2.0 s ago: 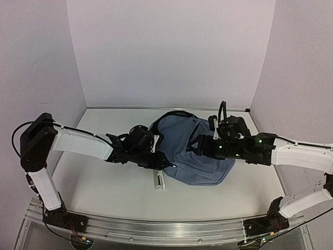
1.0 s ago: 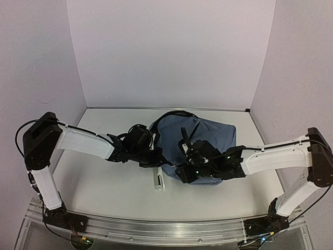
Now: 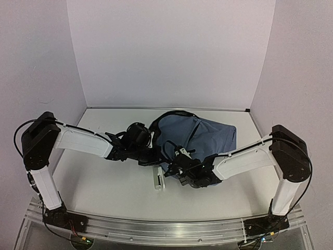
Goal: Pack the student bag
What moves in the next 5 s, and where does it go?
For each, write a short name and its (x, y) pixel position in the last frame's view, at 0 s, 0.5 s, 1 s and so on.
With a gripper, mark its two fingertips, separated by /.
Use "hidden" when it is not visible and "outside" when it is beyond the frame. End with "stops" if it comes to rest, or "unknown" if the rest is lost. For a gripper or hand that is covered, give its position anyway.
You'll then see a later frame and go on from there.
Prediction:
robot's left gripper: (164, 160)/(164, 160) (158, 150)/(158, 150) (155, 141)/(155, 141) (150, 127)/(150, 127) (154, 129)/(154, 129) (155, 131)/(155, 131) (152, 132)/(152, 132) (144, 129)/(145, 129) stops
robot's right gripper: (187, 167)/(187, 167) (182, 165)/(182, 165) (183, 166)/(183, 166) (187, 169)/(187, 169) (177, 165)/(190, 161) (149, 153)/(165, 149) (156, 149)/(160, 148) (160, 161)/(160, 161) (159, 170)/(167, 166) (148, 142)/(164, 137) (155, 147)/(155, 147)

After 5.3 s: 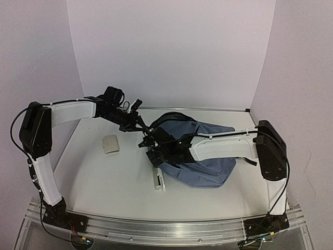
blue backpack: (191, 149) (190, 155) (189, 156) (186, 159) (182, 158) (179, 156) (182, 152) (186, 148) stops
white stapler: (159, 179) (157, 188) (157, 188) (157, 188) (155, 188) (153, 189) stops
robot's left gripper: (146, 129)/(146, 129) (148, 133)/(148, 133) (145, 133)/(145, 133) (140, 137)/(140, 137) (130, 129)/(131, 129) (130, 130)/(130, 130) (132, 132)/(133, 132) (155, 150)/(155, 150) (160, 149)/(169, 147) (137, 122)/(151, 120) (150, 137)/(150, 137)
robot's right gripper: (155, 152)/(155, 152) (163, 164)/(163, 163) (164, 167)/(165, 166) (160, 172)/(161, 171) (168, 158)/(192, 156) (210, 153)/(229, 161) (215, 156)/(218, 157) (210, 127)/(213, 128) (215, 107)/(229, 115) (221, 144)/(233, 155) (222, 151)/(233, 163)

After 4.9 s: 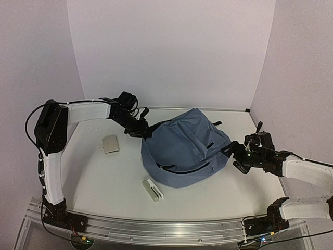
blue backpack: (186, 149) (187, 154) (194, 161) stops
robot's left gripper: (146, 137)/(151, 136) (158, 152)/(159, 152) (159, 161)/(169, 157) (141, 150)/(151, 143) (142, 153)/(152, 146) (140, 154)/(151, 147) (140, 154)/(151, 147) (139, 152)/(151, 144) (155, 142)/(166, 134) (162, 147)/(171, 142) (168, 145)/(168, 145)
robot's right gripper: (222, 150)/(233, 163) (219, 145)/(231, 156) (188, 128)/(198, 136) (166, 138)/(173, 144) (165, 138)/(170, 145) (166, 140)/(171, 146) (164, 142)/(169, 147) (167, 145)/(167, 145) (167, 148)/(167, 148) (166, 148)/(166, 148) (161, 155)/(161, 155)

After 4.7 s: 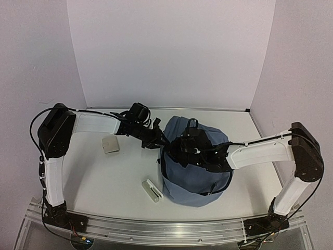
blue backpack: (195, 161) (192, 160) (190, 156) (187, 152) (187, 152) (187, 152) (185, 151) (179, 149) (177, 147) (176, 144) (175, 143)
robot's left gripper: (166, 146)/(169, 144) (167, 145)/(167, 144) (162, 136)/(162, 136) (154, 125)/(162, 120) (143, 149)/(157, 144) (153, 158)/(154, 157) (146, 153)/(147, 152) (137, 147)/(138, 147) (134, 135)/(137, 134) (130, 149)/(142, 141) (141, 161)/(148, 156)
robot's right gripper: (165, 149)/(165, 149) (162, 159)/(162, 159) (166, 167)/(166, 167) (166, 172)/(166, 172) (164, 172)/(164, 172) (163, 172)/(163, 172) (169, 170)/(169, 170) (176, 170)/(176, 170) (175, 157)/(192, 163) (208, 124)/(224, 132) (208, 120)/(221, 126)

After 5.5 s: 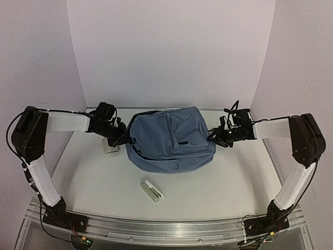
blue backpack: (171, 141) (171, 143) (169, 149) stops
robot's left gripper: (132, 141)/(132, 141) (142, 127)/(145, 125) (127, 121)/(142, 116) (117, 143)/(132, 135) (117, 145)/(131, 137) (130, 148)/(144, 142) (144, 148)/(157, 146) (152, 148)/(159, 148) (152, 152)/(153, 152) (154, 152)/(155, 152) (154, 141)/(165, 142)
robot's right gripper: (208, 139)/(212, 141) (187, 166)/(191, 168) (163, 144)/(177, 143) (155, 158)/(165, 155) (158, 155)/(159, 154) (161, 146)/(162, 146) (164, 142)/(164, 142) (171, 134)/(171, 134) (188, 122)/(189, 122) (194, 121)/(194, 121) (197, 112)/(213, 116)

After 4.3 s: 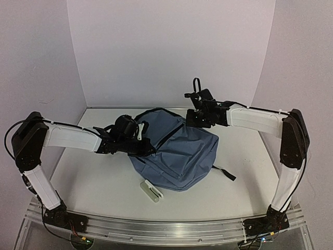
robot's left gripper: (154, 152)/(154, 152) (152, 147)/(161, 147) (155, 141)/(163, 143) (156, 141)/(161, 142) (156, 143)/(156, 143) (169, 148)/(169, 148) (167, 149)/(168, 149) (168, 149)/(168, 149) (167, 149)/(168, 149) (168, 149)/(169, 149) (166, 148)/(167, 148)
robot's right gripper: (193, 120)/(193, 120) (191, 116)/(202, 118) (205, 128)/(221, 134) (199, 148)/(212, 156) (199, 155)/(199, 155) (205, 133)/(209, 135) (192, 121)/(210, 124) (168, 138)/(189, 137) (179, 141)/(194, 139) (190, 134)/(191, 134) (194, 136)/(194, 136)

